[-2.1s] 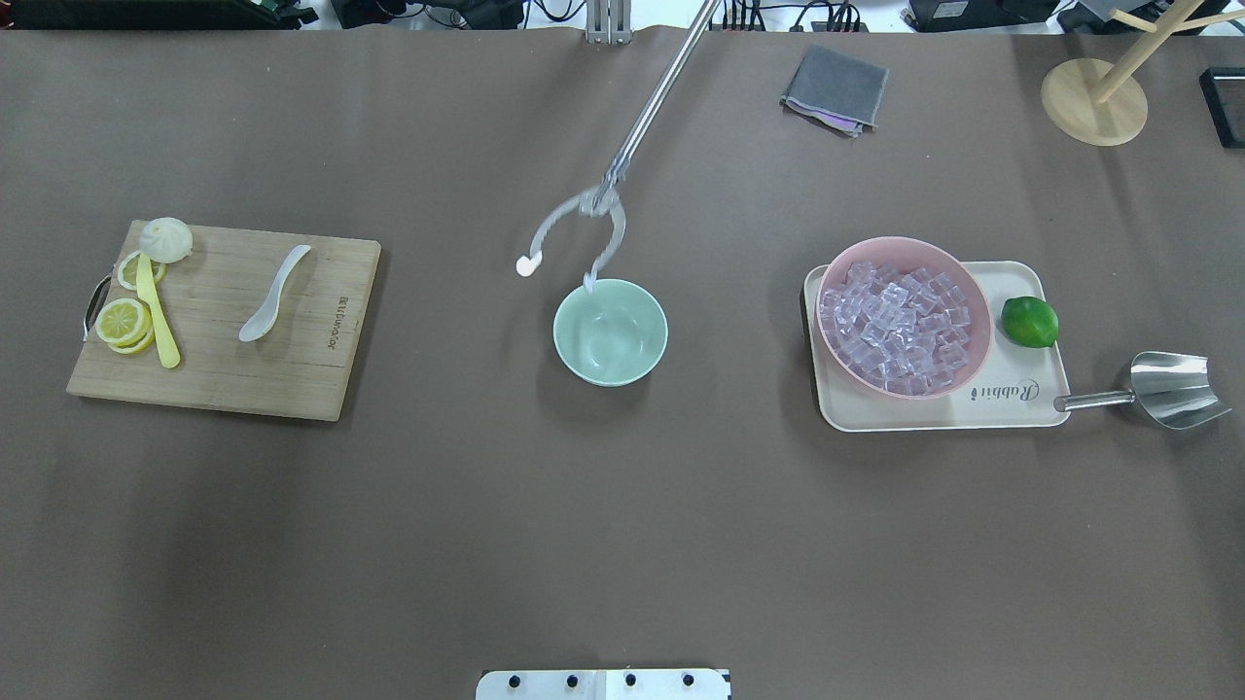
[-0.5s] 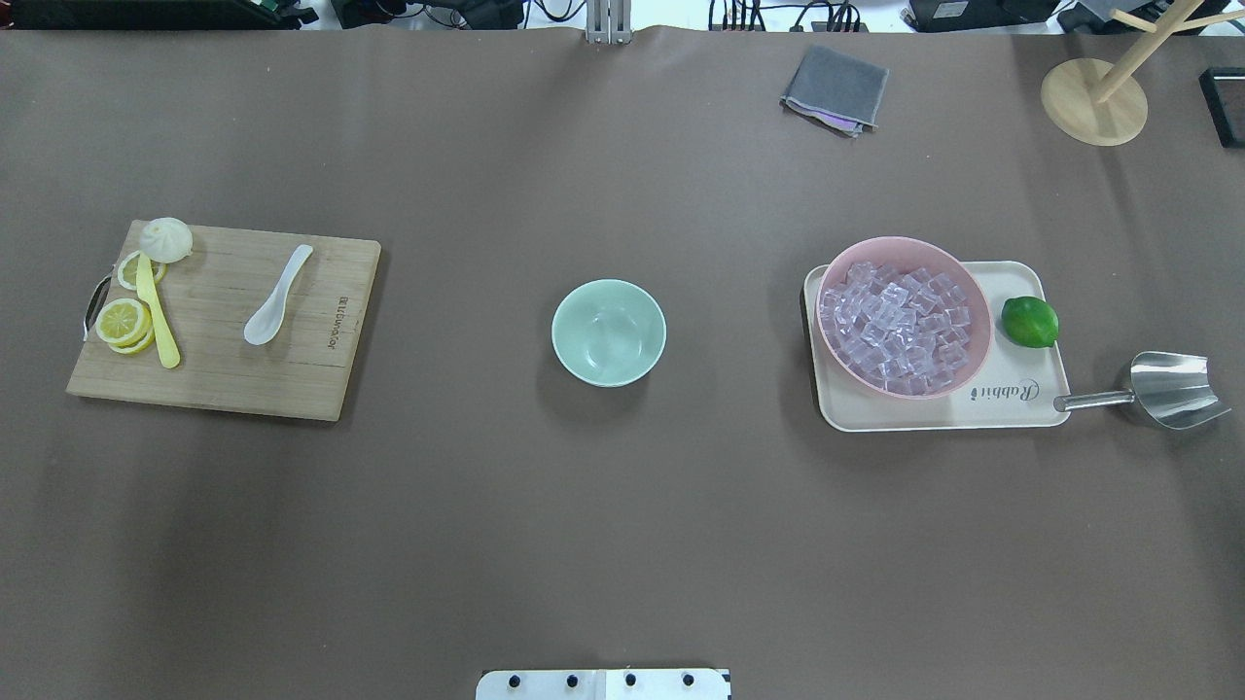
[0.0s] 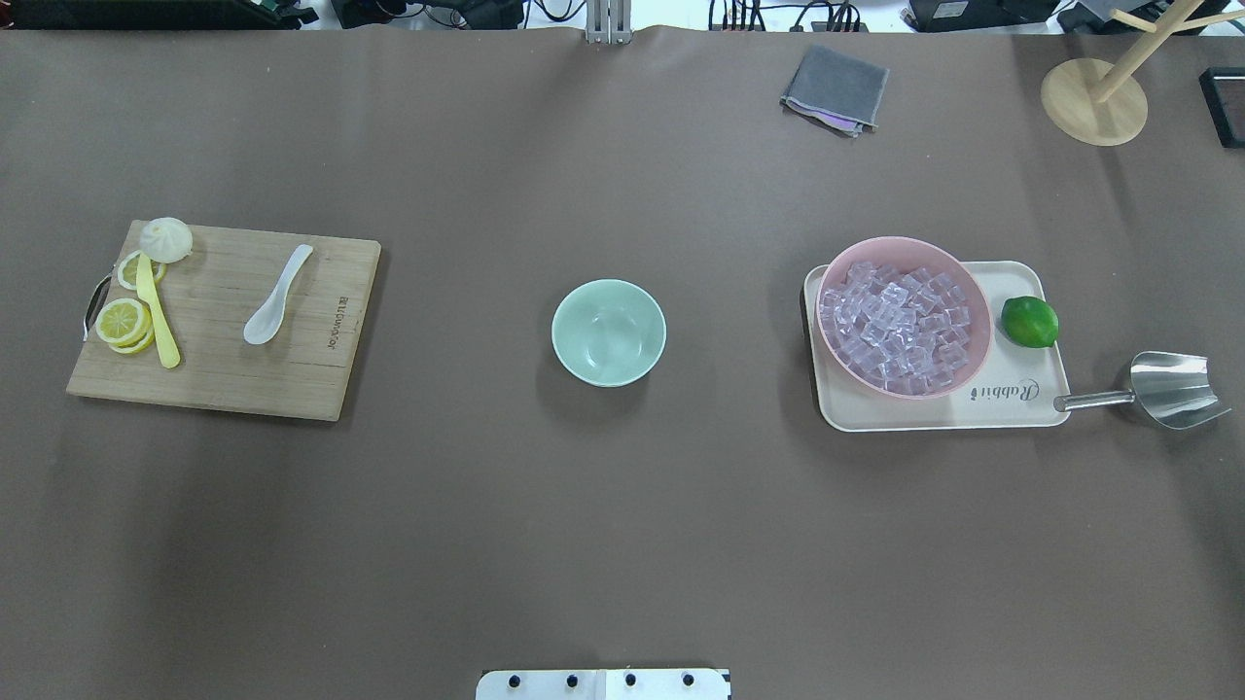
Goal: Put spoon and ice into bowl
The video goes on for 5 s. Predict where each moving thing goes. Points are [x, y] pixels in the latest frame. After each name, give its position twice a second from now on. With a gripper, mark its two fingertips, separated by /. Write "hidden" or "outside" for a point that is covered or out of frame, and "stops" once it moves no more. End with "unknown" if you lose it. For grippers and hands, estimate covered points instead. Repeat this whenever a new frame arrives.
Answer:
white ceramic spoon: [274, 297] [274, 297] [274, 297] [274, 297] [274, 297] [274, 298] [314, 289] [404, 272] [536, 282] [608, 307] [622, 307]
robot's left gripper: outside outside [31, 218]/[91, 233] [182, 235]/[234, 255] [248, 253]/[292, 274] [277, 272]/[305, 285] [318, 268]/[328, 272] [456, 237]/[467, 237] [556, 252]/[568, 252] [610, 272]/[623, 272] [630, 271]/[642, 271]
robot's right gripper: outside outside [1143, 301]/[1206, 291] [1006, 304]/[1069, 288] [948, 317]/[1008, 295] [927, 324]/[985, 302] [916, 329]/[973, 306] [900, 324]/[954, 303] [894, 326]/[949, 310] [887, 334]/[938, 322] [874, 327]/[921, 316]

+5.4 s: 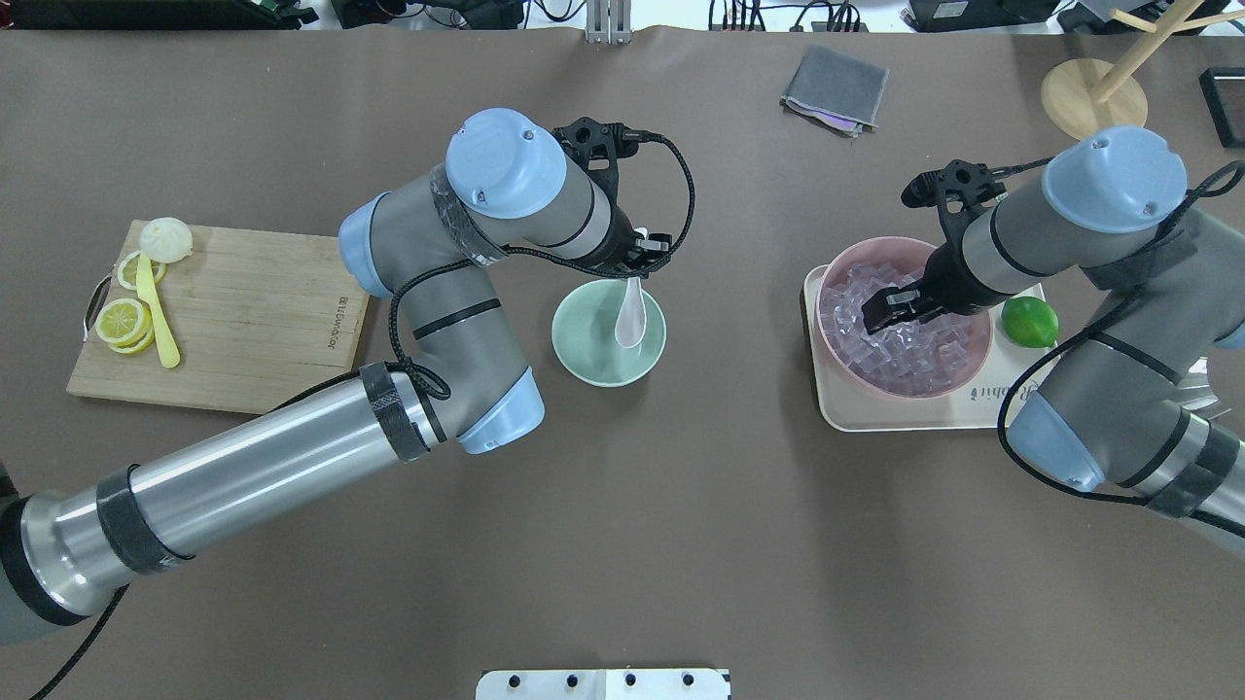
clear ice cube: [875, 313] [875, 313] [872, 309] [877, 305] [883, 294] [832, 286] [742, 294] [640, 343] [597, 364] stops
robot's left gripper: [627, 270]/[647, 271] [596, 263]/[664, 263] [587, 261]/[655, 261] [578, 258]/[646, 258] [574, 251]/[642, 251] [452, 216]/[518, 215] [240, 180]/[300, 184] [175, 180]/[235, 185] [86, 161]/[145, 172] outside/[10, 226] outside
robot's right gripper: [873, 325]/[919, 315] [874, 323]/[917, 314] [873, 318]/[904, 312] [879, 313]/[903, 308] [884, 298]/[905, 294] [841, 284]/[863, 282] [668, 289]/[691, 289] [603, 303]/[649, 304] [785, 245]/[856, 244] [1101, 234]/[1167, 223] outside

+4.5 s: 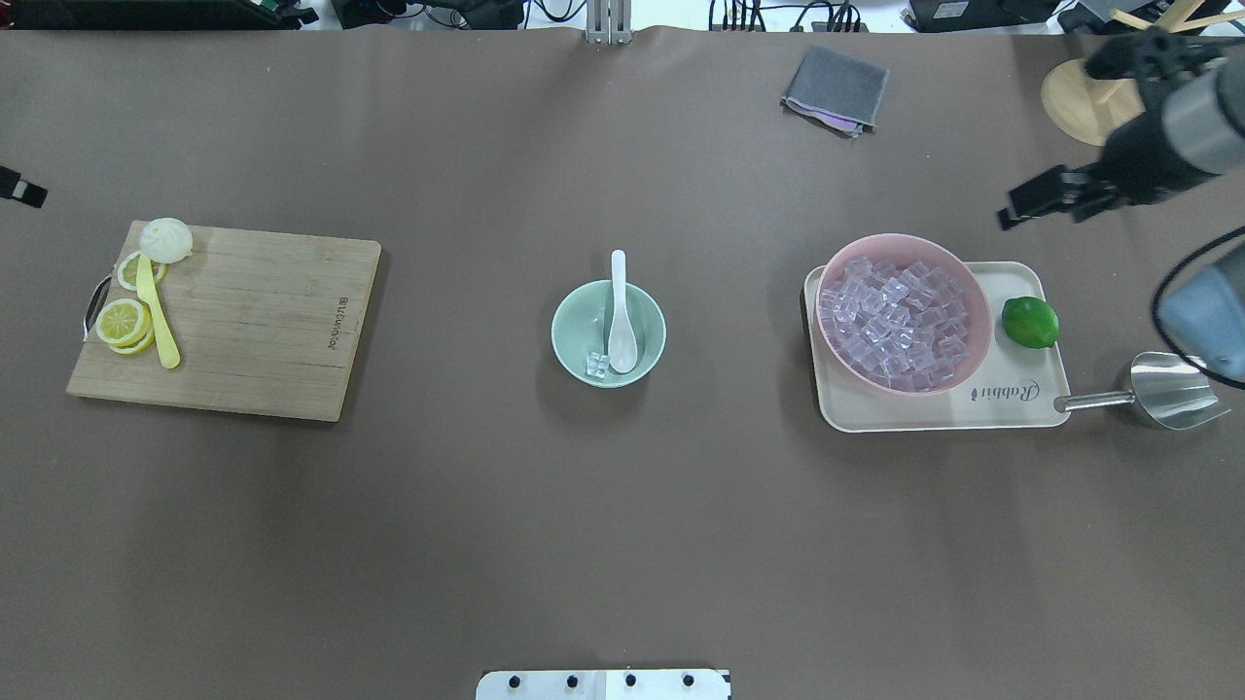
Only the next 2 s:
robot's left gripper: outside/[5, 229] outside outside stops
robot's right gripper: [1117, 237]/[1184, 225] outside outside outside outside

